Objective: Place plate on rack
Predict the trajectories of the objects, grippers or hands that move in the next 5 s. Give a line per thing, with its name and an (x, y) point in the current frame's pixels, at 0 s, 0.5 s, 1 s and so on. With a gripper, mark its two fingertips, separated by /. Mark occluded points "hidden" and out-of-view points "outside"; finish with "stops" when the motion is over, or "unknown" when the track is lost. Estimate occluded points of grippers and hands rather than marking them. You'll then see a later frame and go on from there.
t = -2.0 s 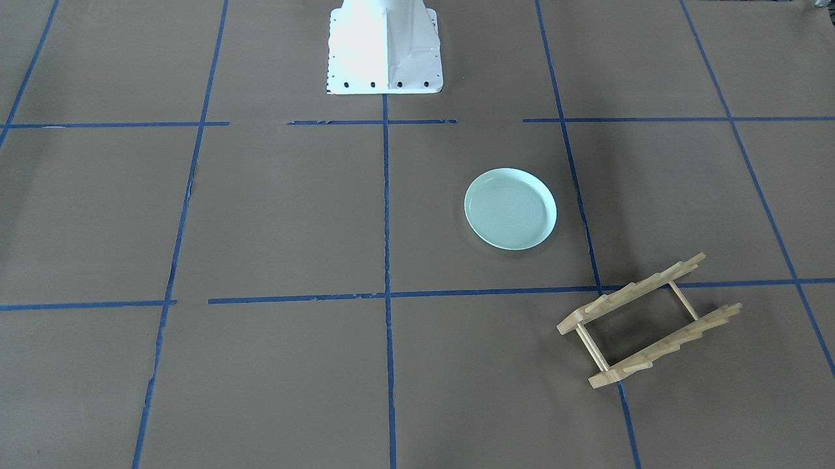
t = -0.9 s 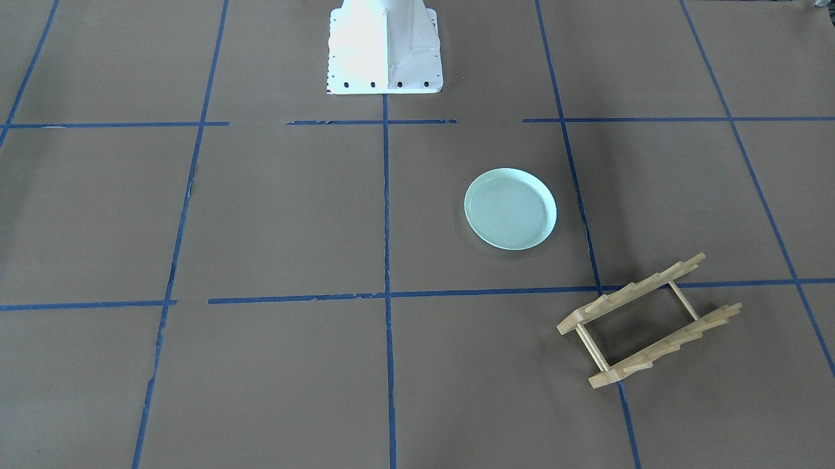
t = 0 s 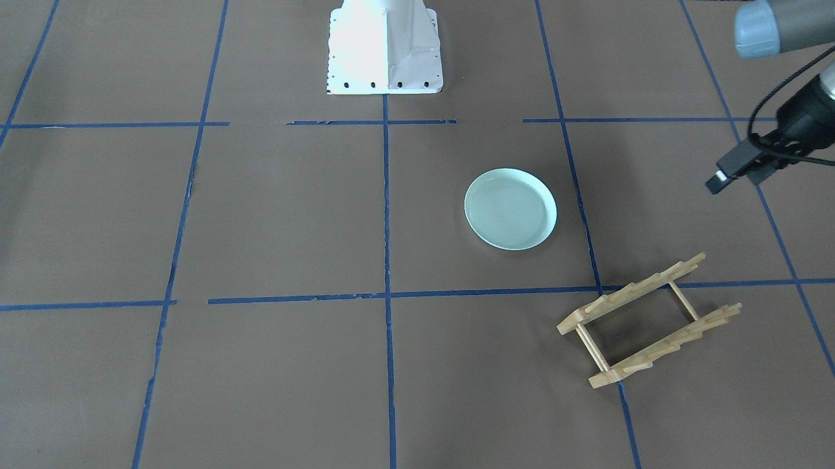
light green plate: (510, 208) (510, 208) (510, 208) (510, 208) (510, 208) (509, 209) (507, 209) (522, 215) (555, 225) (588, 236) (642, 255)
robot's left gripper: (750, 182)/(711, 190) (603, 204)/(561, 216) (523, 209)/(485, 228) (506, 225)/(471, 244) (494, 226)/(462, 242) (486, 223)/(462, 235) (476, 225)/(466, 230) (467, 224)/(466, 224) (469, 211)/(468, 211) (531, 214)/(529, 214) (633, 216)/(632, 215)

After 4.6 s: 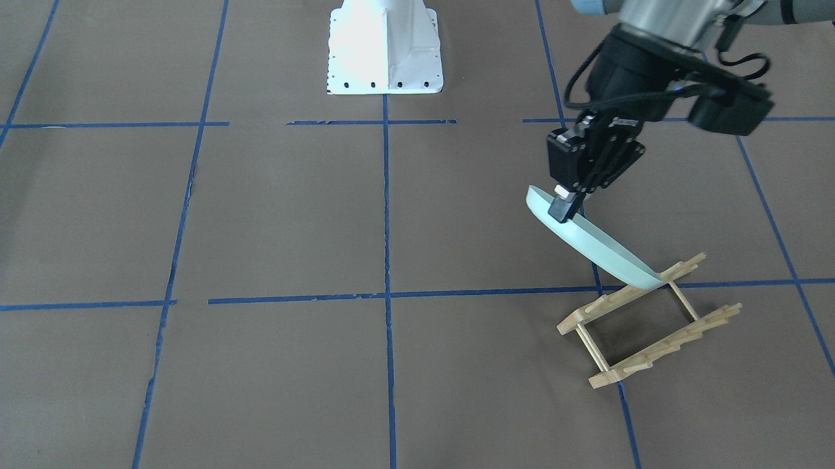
light green plate: (595, 238) (655, 260) (715, 282) (709, 296) (688, 310) (669, 322) (653, 320) (647, 320) (646, 324) stops
robot's left gripper: (556, 218)/(555, 218) (650, 215)/(650, 215) (716, 237)/(716, 236) (721, 265)/(721, 264) (687, 278)/(687, 278) (664, 282)/(663, 282) (647, 285)/(647, 284) (638, 288)/(638, 287) (640, 292)/(639, 292) (642, 299)/(642, 299) (645, 302)/(640, 298)

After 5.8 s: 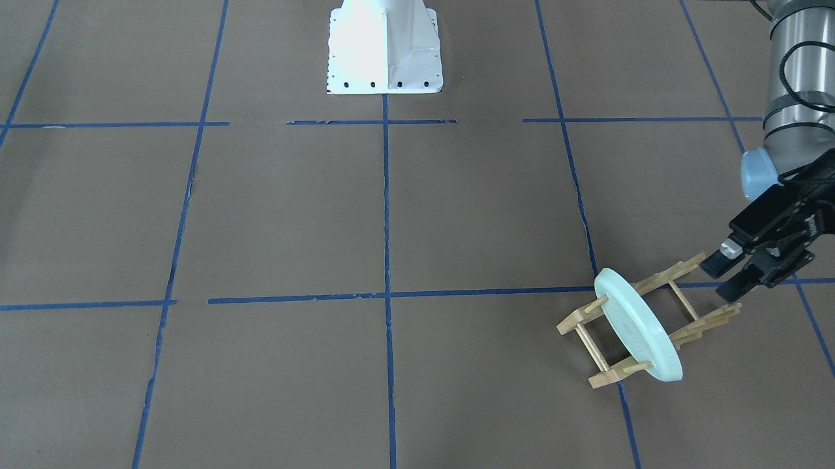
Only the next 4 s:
robot's left gripper: (720, 298)/(706, 274) outside outside outside outside outside outside outside outside

